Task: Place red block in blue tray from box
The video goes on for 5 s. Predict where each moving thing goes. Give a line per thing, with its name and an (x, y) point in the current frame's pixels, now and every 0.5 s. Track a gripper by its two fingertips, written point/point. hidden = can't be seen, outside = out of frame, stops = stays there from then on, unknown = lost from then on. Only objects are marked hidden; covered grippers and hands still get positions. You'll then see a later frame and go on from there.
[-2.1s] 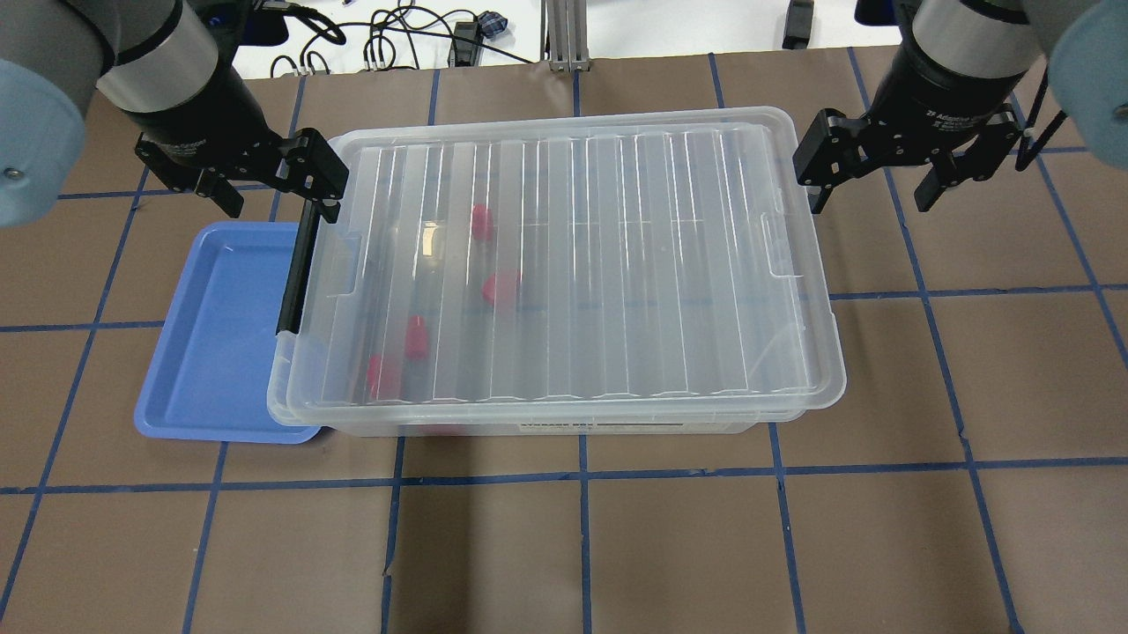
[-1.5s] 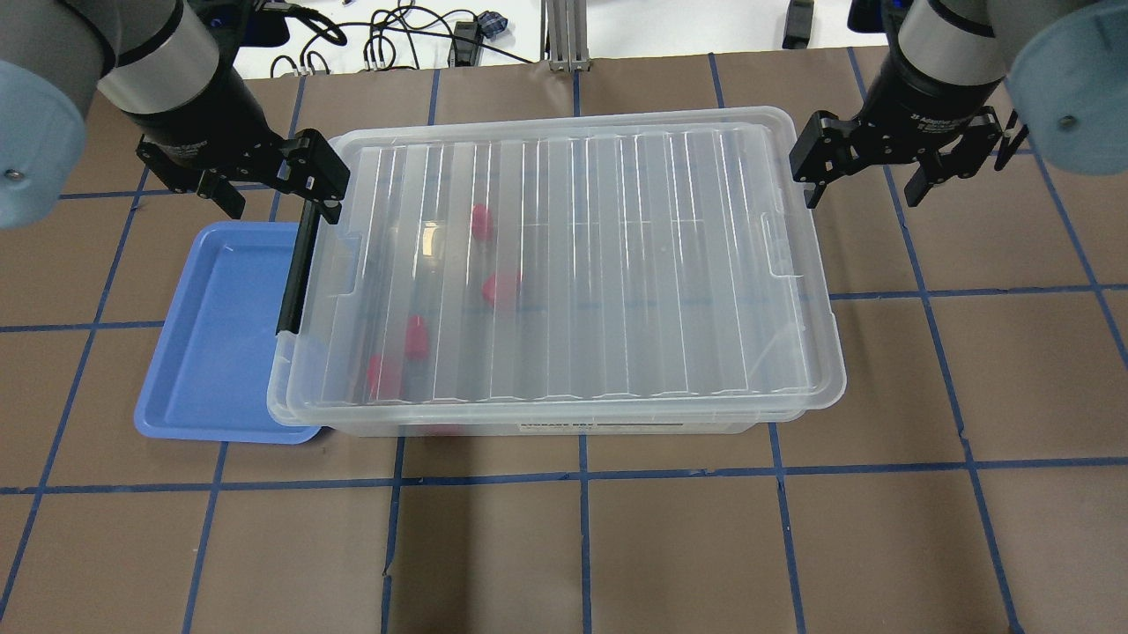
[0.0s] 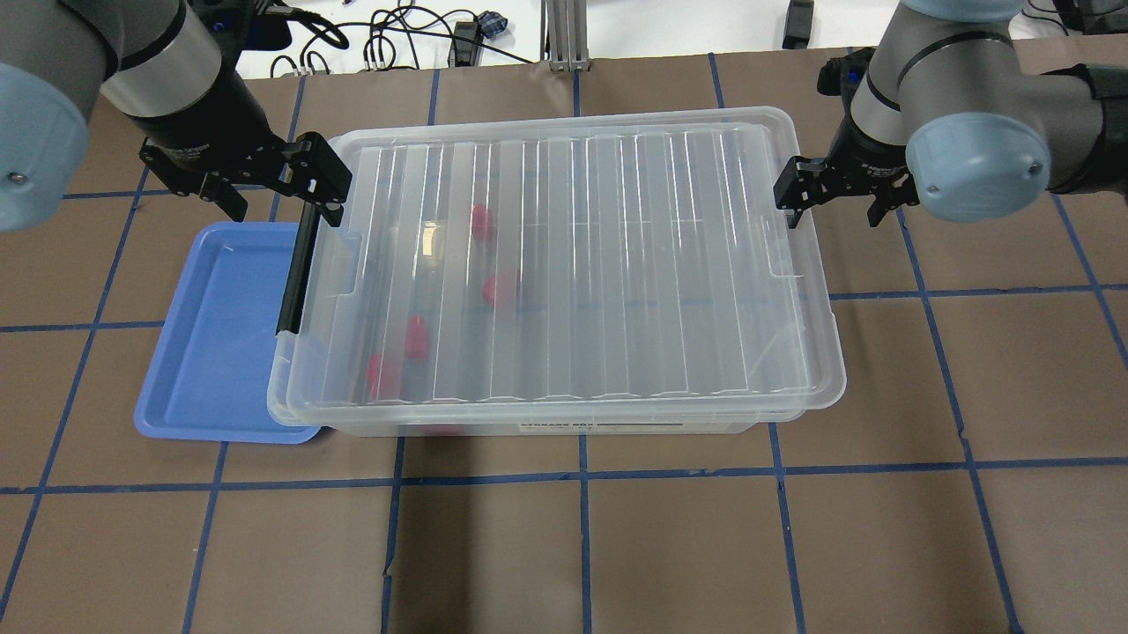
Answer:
clear plastic box lid: (562, 264) (600, 263) (638, 261) (683, 259) (697, 259) (703, 259) (709, 259) (727, 261) stops
robot's left gripper: (248, 214)/(336, 218) (242, 215)/(332, 218) (241, 260)/(331, 262) (256, 243)/(343, 245) (281, 243)/(365, 239) (312, 252)/(390, 245) (325, 263)/(400, 257) (356, 272)/(426, 262) (365, 297)/(433, 286) (374, 328)/(440, 314) (377, 343)/(441, 324)
robot's right gripper: (795, 221)/(869, 220) (824, 216)/(899, 219) (861, 209)/(936, 211) (911, 208)/(986, 204) (930, 208)/(1005, 203) (932, 209)/(1008, 204) (941, 210)/(1016, 202) (961, 212)/(1037, 203) (963, 206)/(1040, 197) (986, 186)/(1073, 180) (990, 163)/(1089, 160)

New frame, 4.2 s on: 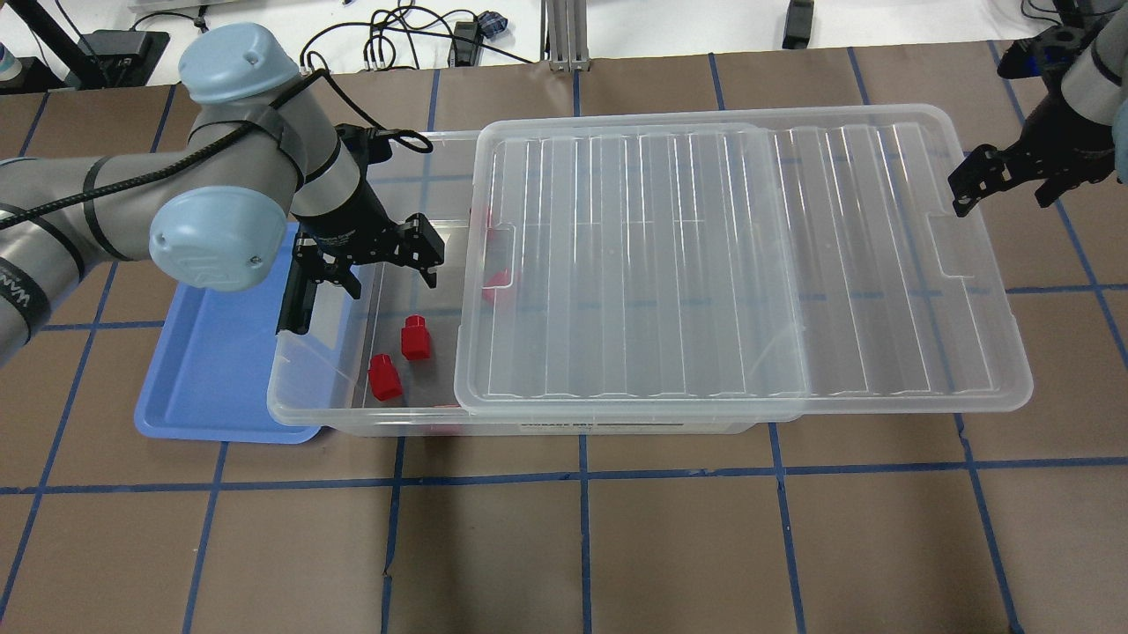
red block: (416, 336) (416, 336) (416, 336) (416, 336) (416, 336) (416, 336) (414, 336) (389, 314) (324, 253) (240, 224) (205, 270)
robot's left gripper: (368, 305)/(435, 294) (376, 335)/(441, 319) (379, 346)/(443, 326) (388, 348)/(450, 332) (392, 350)/(452, 339) (401, 355)/(446, 349) (406, 352)/(431, 349) (400, 335)/(424, 331) (346, 260)/(374, 257) (219, 233)/(245, 230) (192, 279)/(214, 278)
robot's right gripper: (967, 201)/(1046, 192) (996, 176)/(1088, 172) (987, 162)/(1086, 158) (985, 166)/(1086, 162) (980, 171)/(1079, 167) (978, 175)/(1077, 171) (976, 180)/(1076, 178) (974, 181)/(1075, 181) (974, 184)/(1074, 183) (980, 186)/(1079, 184) (1024, 177)/(1117, 176)

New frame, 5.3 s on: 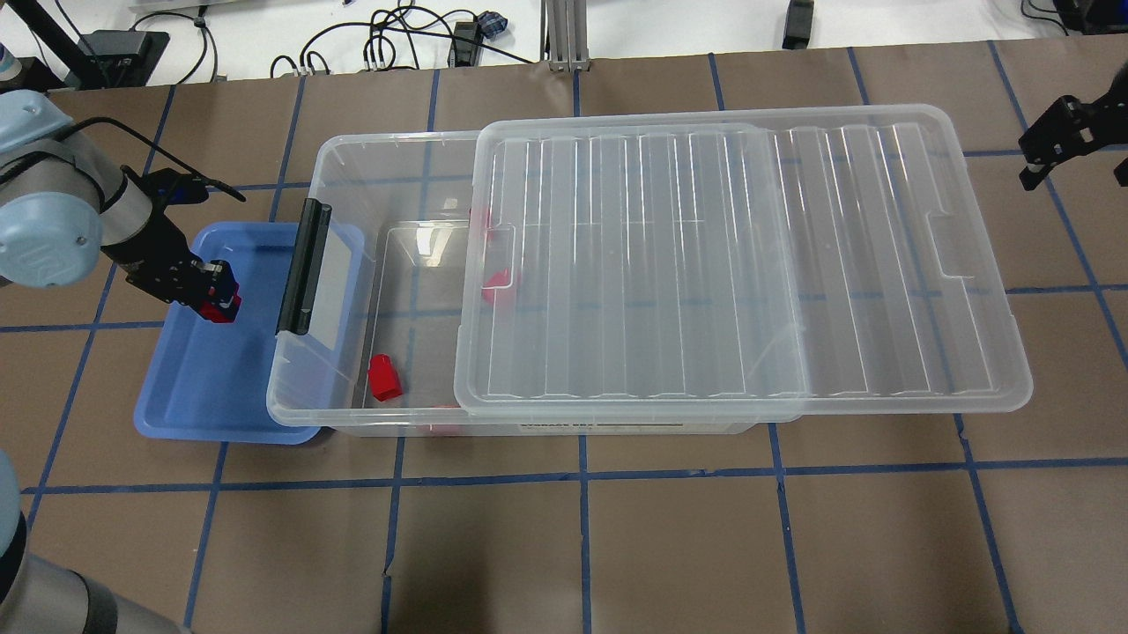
clear plastic box lid: (733, 261) (733, 261) (733, 261) (731, 261) (719, 261) (670, 261) (621, 262) (593, 263) (577, 264) (567, 264) (567, 264)
red block: (219, 305) (238, 324) (250, 336) stops
robot's left gripper: (215, 315)/(235, 314) (238, 343)/(257, 343) (205, 310)/(247, 310) (192, 219)/(262, 220) (245, 192)/(326, 192) (263, 197)/(347, 195) (265, 197)/(350, 194) (263, 192)/(349, 190) (265, 197)/(350, 194) (259, 191)/(344, 187) (259, 190)/(344, 187)
robot's right gripper: (1029, 182)/(1117, 179) (1031, 221)/(1115, 219) (1014, 244)/(1095, 241) (1002, 250)/(1082, 247) (982, 246)/(1060, 243) (933, 240)/(1012, 239) (876, 237)/(955, 238) (846, 238)/(924, 238) (836, 238)/(913, 238) (826, 238)/(903, 237) (845, 207)/(929, 205)

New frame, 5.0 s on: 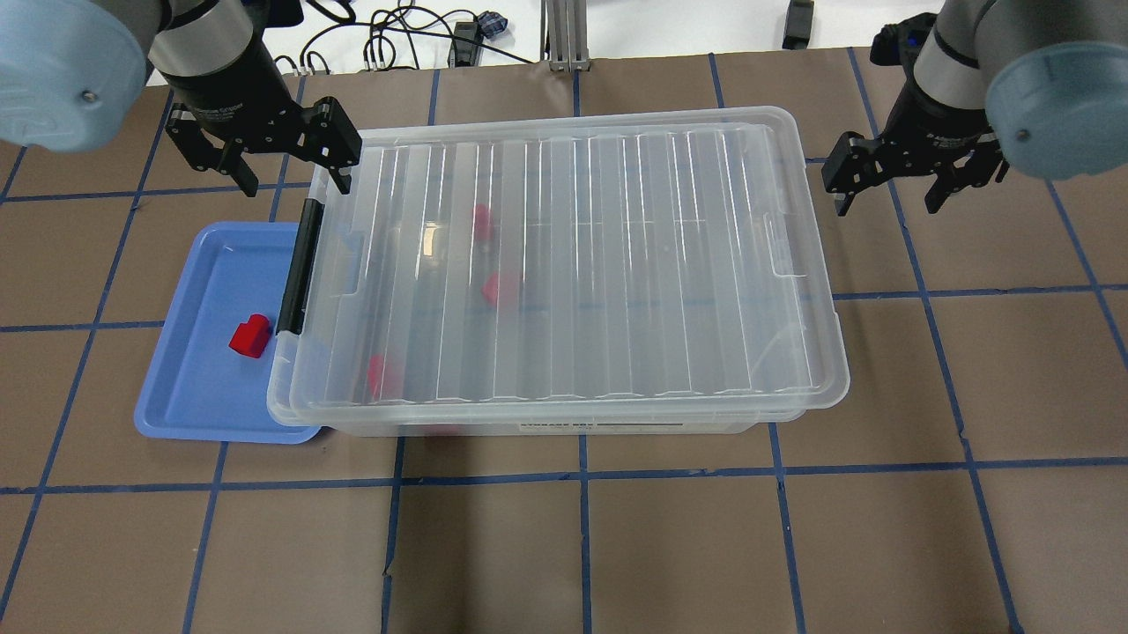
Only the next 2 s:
robot's right gripper: (844, 208)/(928, 206) (875, 211)/(974, 209) (816, 226)/(914, 228) (818, 223)/(915, 228) (825, 215)/(926, 220)

